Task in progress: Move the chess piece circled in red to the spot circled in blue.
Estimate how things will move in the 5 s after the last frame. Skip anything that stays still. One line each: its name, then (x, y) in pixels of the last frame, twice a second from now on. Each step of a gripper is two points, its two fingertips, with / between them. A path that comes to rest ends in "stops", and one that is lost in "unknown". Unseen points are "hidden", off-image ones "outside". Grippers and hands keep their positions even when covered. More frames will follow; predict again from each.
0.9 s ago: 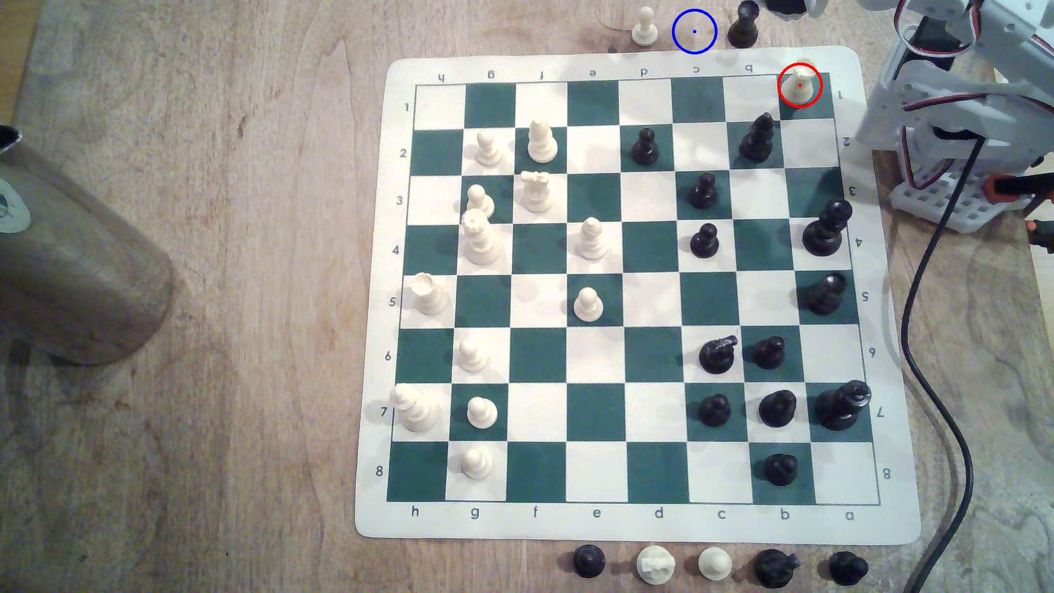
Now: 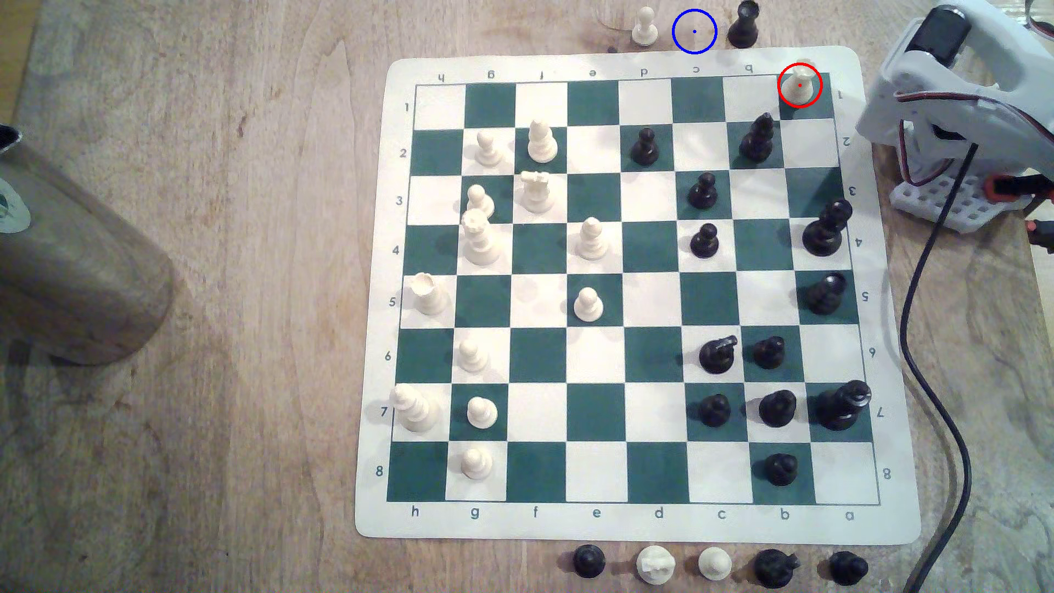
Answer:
white pawn: (799, 86) (799, 86) (799, 86) (799, 86) (799, 86) (799, 86) (799, 86) (799, 86) (798, 87) (802, 84) (784, 42)
gripper: outside outside outside (819, 36)/(844, 16) (807, 69)/(824, 51) (801, 76)/(819, 57) (793, 74)/(810, 56) (789, 77)/(804, 62) (787, 80)/(801, 65) (790, 86)/(797, 77) (796, 41)/(804, 32)

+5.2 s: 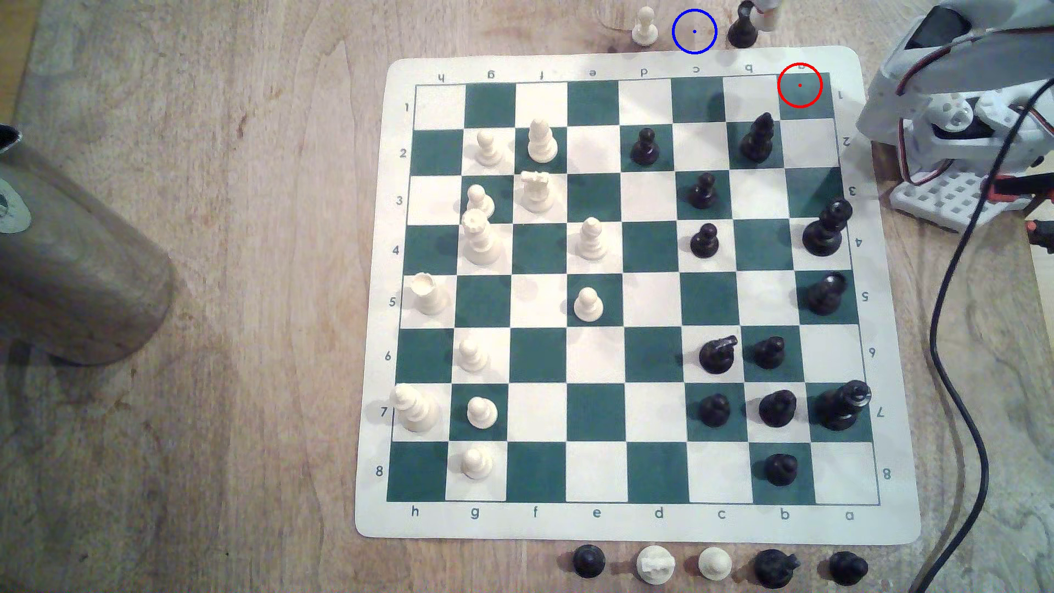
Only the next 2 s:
white pawn: (769, 15) hidden (693, 26) stops
gripper: (766, 14)/(773, 5) outside (683, 18)/(690, 9) (684, 25)/(691, 16) (694, 31)/(710, 11)

